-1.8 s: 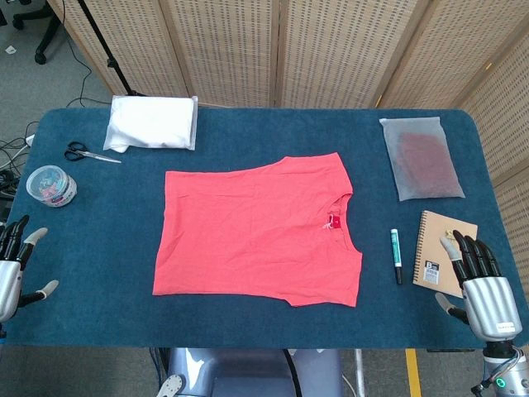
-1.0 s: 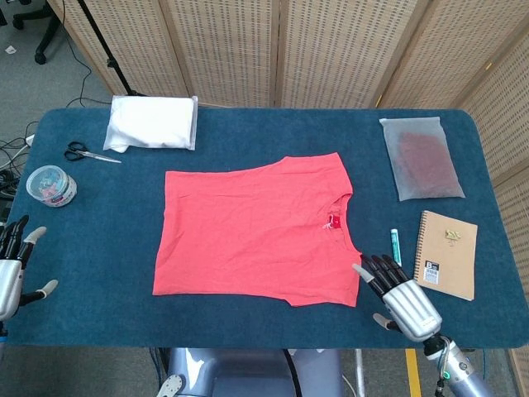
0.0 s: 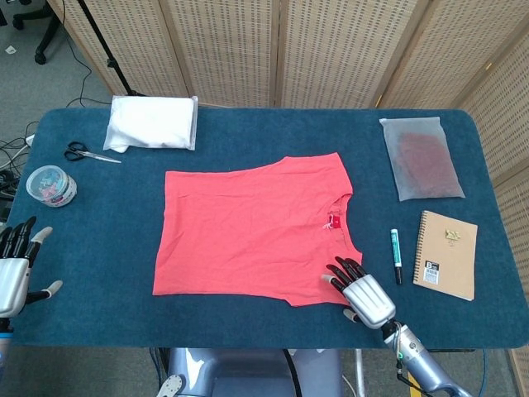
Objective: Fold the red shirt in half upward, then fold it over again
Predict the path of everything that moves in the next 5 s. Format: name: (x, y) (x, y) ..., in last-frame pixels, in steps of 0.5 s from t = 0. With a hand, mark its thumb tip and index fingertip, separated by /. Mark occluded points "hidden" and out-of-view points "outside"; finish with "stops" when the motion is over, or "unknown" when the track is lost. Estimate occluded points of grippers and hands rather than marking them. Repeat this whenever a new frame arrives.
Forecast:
left hand: (60, 283)/(50, 228) (60, 282)/(50, 227) (60, 283)/(49, 228) (64, 285)/(56, 231) (92, 295)/(92, 248) (134, 301)/(143, 268) (153, 298)/(162, 272) (158, 295)/(165, 276) (162, 290)/(167, 281) (162, 289)/(166, 283) (160, 293)/(164, 288)
right hand: (345, 311)/(322, 276) (342, 306)/(326, 277) (344, 298)/(332, 280) (345, 292)/(336, 282) (344, 291)/(334, 282) (344, 290)/(335, 281) (345, 289)/(336, 280) (345, 289)/(337, 280) (345, 289)/(337, 280) (345, 289)/(336, 280) (342, 297)/(332, 288)

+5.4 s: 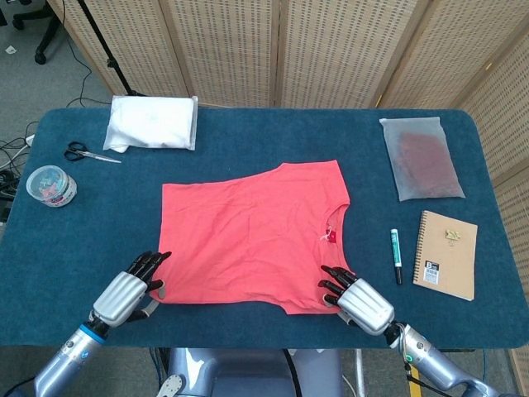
red shirt: (257, 240) (253, 270) (252, 289) (251, 288) (253, 270) (254, 258) (256, 254) (256, 252) stops
left hand: (157, 301)/(161, 296) (150, 333)/(155, 328) (151, 357)/(157, 352) (152, 337)/(157, 332) (147, 287)/(151, 281) (150, 255)/(153, 248) (155, 241)/(156, 235) (157, 240)/(159, 233) (158, 243)/(160, 224) (158, 246)/(159, 207) (152, 239)/(152, 199)
right hand: (339, 313)/(326, 304) (339, 350)/(322, 341) (343, 370)/(326, 362) (345, 353)/(330, 345) (343, 293)/(330, 285) (336, 248)/(327, 239) (328, 224)/(321, 215) (325, 218)/(318, 210) (325, 215)/(319, 206) (325, 211)/(319, 203) (323, 204)/(318, 189)

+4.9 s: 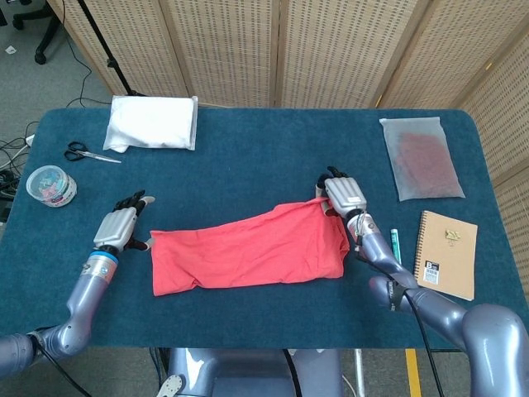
red shirt: (257, 249) (257, 248) (257, 248) (257, 248) (257, 248) (257, 248) (257, 248) (257, 248) (256, 248) (246, 247) (205, 246)
left hand: (153, 240)/(154, 199) (146, 237)/(145, 195) (139, 246)/(141, 203) (141, 245)/(142, 204) (152, 244)/(154, 210) (159, 241)/(161, 220) (162, 244)/(163, 227) (163, 245)/(162, 234) (158, 245)/(157, 236) (143, 244)/(142, 234) (100, 240)/(98, 230)
right hand: (322, 203)/(317, 197) (325, 208)/(322, 157) (345, 217)/(340, 161) (380, 258)/(377, 202) (387, 280)/(388, 224) (386, 280)/(386, 225) stops

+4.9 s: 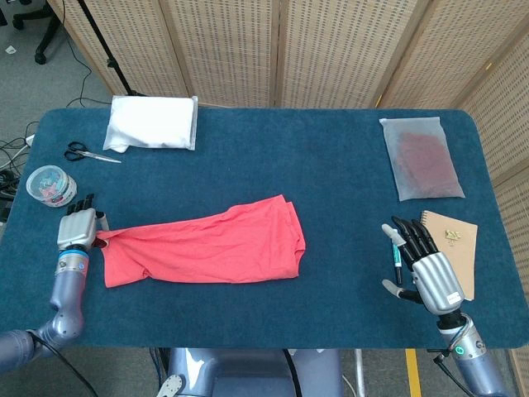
red shirt: (212, 246) (173, 246) (178, 245) (195, 244) (211, 242) (214, 242) stops
left hand: (108, 240)/(107, 230) (67, 241)/(65, 232) (99, 231)/(97, 220) (154, 215)/(155, 203) (199, 214)/(201, 203) (217, 212)/(218, 200) (236, 213)/(238, 203) (240, 217)/(246, 170) (193, 218)/(204, 195) (179, 217)/(187, 201) (186, 223)/(193, 208)
right hand: (384, 282)/(383, 226) (382, 282)/(381, 226) (385, 280)/(385, 224) (385, 280)/(387, 222) (389, 275)/(393, 218) (391, 272)/(398, 214) (393, 270)/(401, 210) (393, 271)/(401, 212) (388, 275)/(393, 216) stops

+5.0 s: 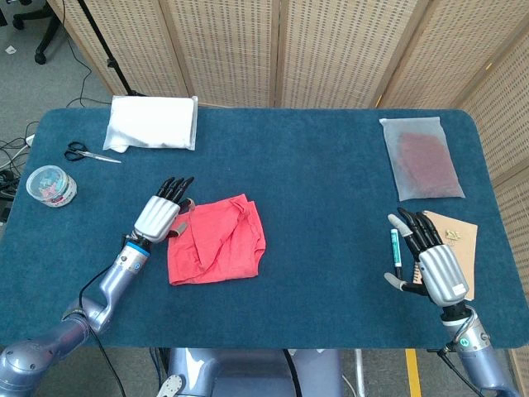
left hand: (186, 223)/(193, 208) (191, 222)/(198, 208) (193, 221)/(199, 211) (195, 218)/(201, 212) (209, 221)/(217, 218) (233, 235)/(243, 234) (249, 253)/(263, 247) (249, 260)/(277, 237) (228, 243)/(251, 215) (231, 235)/(252, 201) (251, 230)/(274, 197)
right hand: (385, 275)/(389, 216) (386, 274)/(390, 216) (386, 274)/(391, 215) (387, 274)/(391, 215) (387, 274)/(392, 215) (388, 275)/(393, 216) (389, 274)/(395, 215) (390, 274)/(397, 214) (390, 275)/(396, 215) (391, 272)/(398, 213) (394, 270)/(403, 210)

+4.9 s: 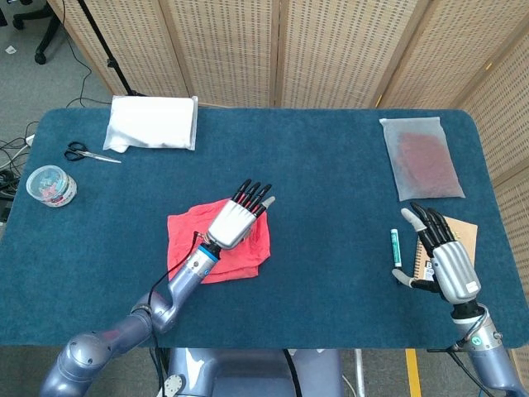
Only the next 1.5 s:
left hand: (250, 231)/(274, 198) (255, 225)/(276, 192) (205, 220)/(217, 176) (168, 218)/(173, 165)

